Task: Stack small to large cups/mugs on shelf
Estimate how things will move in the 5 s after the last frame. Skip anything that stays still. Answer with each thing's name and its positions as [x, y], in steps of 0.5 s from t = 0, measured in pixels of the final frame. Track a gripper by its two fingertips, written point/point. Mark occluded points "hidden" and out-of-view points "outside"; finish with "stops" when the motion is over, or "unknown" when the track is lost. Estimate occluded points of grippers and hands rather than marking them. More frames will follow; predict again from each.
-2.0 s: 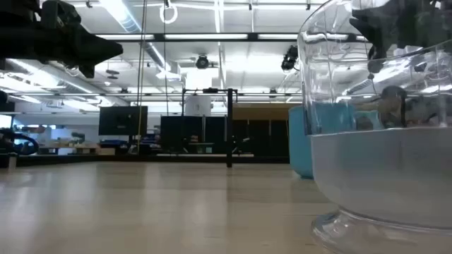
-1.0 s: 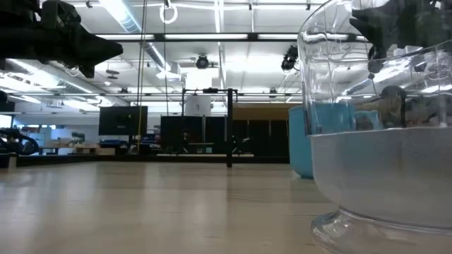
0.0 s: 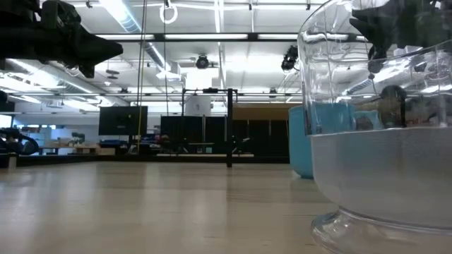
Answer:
robot's left gripper: [125, 53]/[124, 51] [125, 53]/[124, 50] [125, 53]/[124, 50] [125, 43]/[124, 38] [115, 4]/outside outside outside [149, 30]/[150, 25] [137, 78]/[139, 74] [137, 84]/[139, 81] [140, 85]/[142, 82]
robot's right gripper: [348, 16]/[345, 22] [348, 16]/[345, 22] [348, 16]/[345, 22] [348, 16]/[345, 22] outside outside outside [371, 15]/[372, 21] [372, 66]/[374, 69] [351, 86]/[354, 90] [339, 110]/[342, 112]

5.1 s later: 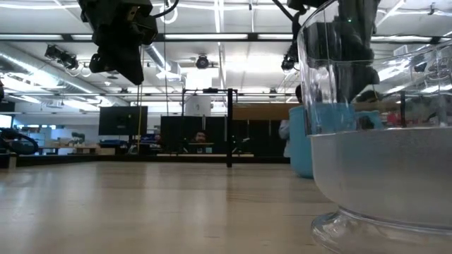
blue plastic mug: [328, 140] [328, 140] [328, 140] [305, 140] [294, 140] [294, 140] [294, 140] [294, 140] [321, 140] [321, 140] [297, 132]
robot's left gripper: [140, 85]/[142, 82] [151, 80]/[153, 77] [160, 72]/[163, 68] [166, 81]/[169, 77] [220, 101]/[224, 94] [245, 90]/[249, 82] [242, 90]/[246, 83] [238, 109]/[248, 100] [260, 106]/[275, 93] [271, 110]/[288, 96] [276, 126]/[292, 115]
robot's right gripper: [335, 112]/[338, 114] [332, 105]/[334, 107] [353, 113]/[355, 115] [329, 116]/[332, 119] [340, 120]/[343, 123] [348, 120]/[350, 123] [357, 123]/[359, 126] [378, 127]/[379, 129] [403, 125]/[403, 127] [392, 121]/[392, 123] [368, 115]/[369, 118]

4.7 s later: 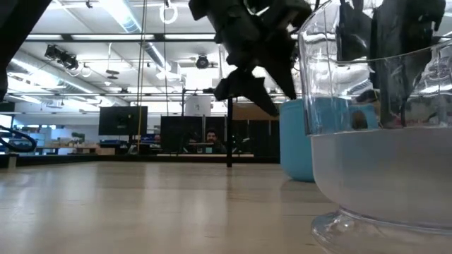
blue plastic mug: [321, 140] [281, 127] [240, 115] [186, 103] [165, 97] [138, 124] [143, 128] [131, 131] [161, 133] [191, 135] [185, 136]
robot's left gripper: [275, 116]/[293, 102] [276, 133]/[289, 124] [254, 128]/[255, 128] [183, 99]/[183, 99] [162, 92]/[162, 92] [131, 118]/[131, 118] [134, 123]/[135, 123] [124, 123]/[124, 123] [140, 121]/[140, 120] [182, 124]/[183, 124] [168, 127]/[170, 127]
robot's right gripper: [383, 118]/[383, 121] [368, 115]/[368, 118] [370, 116]/[370, 119] [373, 117]/[373, 120] [383, 117]/[383, 119] [376, 117]/[376, 120] [366, 119]/[367, 121] [357, 120]/[358, 122] [351, 120]/[352, 122] [355, 119]/[355, 121] [372, 115]/[371, 118]

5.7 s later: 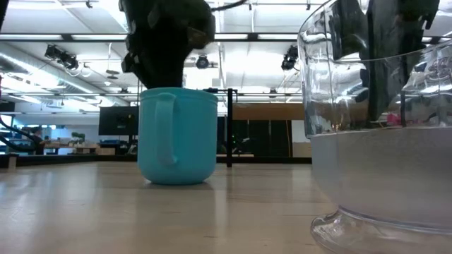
clear footed mug with frosted band: [388, 128] [388, 128] [388, 128] [388, 128] [388, 128] [388, 128] [388, 128] [386, 128] [377, 105] [338, 106] [292, 114]
robot's left gripper: [171, 113]/[177, 111] outside outside [261, 16]/outside [278, 4]/outside [283, 24]/outside [313, 34]/[326, 6] [309, 74]/[325, 50] [312, 88]/[319, 79] [301, 105]/[301, 104] [292, 71]/[292, 71]
robot's right gripper: [371, 115]/[370, 118] [373, 115]/[372, 118] [387, 119]/[386, 122] [420, 116]/[418, 119] outside [446, 73]/[448, 76] [448, 73]/[449, 76] [446, 73]/[447, 76] [444, 73]/[445, 75] [436, 72]/[437, 75] [428, 71]/[429, 73]

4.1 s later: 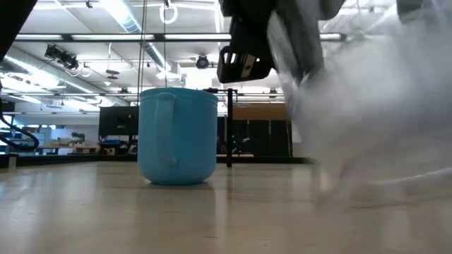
clear footed mug with frosted band: [374, 99] [329, 107] [283, 116] [258, 130] [251, 142] [252, 144] [254, 144] [254, 144] [254, 144] [255, 144] [259, 144]
robot's left gripper: [310, 91]/[312, 89] [294, 98]/[294, 97] [289, 76]/[289, 76] [263, 113]/[263, 113] [260, 127]/[260, 127] [262, 129]/[259, 129] [273, 98]/[271, 98] [214, 87]/[221, 84] [217, 85]/[226, 85] [218, 111]/[228, 111] [239, 113]/[250, 111]
robot's right gripper: [444, 73]/[445, 75] [433, 72]/[434, 75] [427, 71]/[428, 73] [426, 70]/[426, 72] [425, 70]/[426, 72] [425, 69]/[425, 72] [425, 69]/[425, 72] [428, 69]/[428, 71] [427, 67]/[427, 70] stops

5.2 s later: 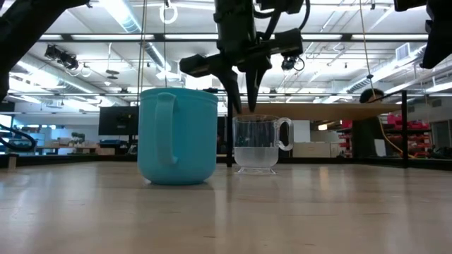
clear footed mug with frosted band: [259, 144] [259, 144] [259, 144] [259, 144] [260, 144] [258, 130] [251, 94] [245, 66] [247, 69] [247, 73] [250, 80]
robot's left gripper: [239, 113]/[250, 112] [223, 114]/[233, 114] [231, 117]/[242, 116] [230, 120]/[239, 120] [229, 128]/[238, 127] [234, 128]/[235, 128] [244, 91]/[244, 91] [229, 62]/[229, 62] [232, 65]/[232, 65] [237, 66]/[237, 66] [240, 70]/[240, 70]
robot's right gripper: [426, 65]/[426, 68] [424, 65]/[424, 68] [423, 65]/[423, 68] [423, 65]/[423, 68] [423, 65]/[423, 68] [423, 65]/[423, 68] [423, 65]/[423, 68] [413, 63]/[413, 66] [372, 71]/[375, 73] [321, 68]/[324, 71] [310, 69]/[314, 72]

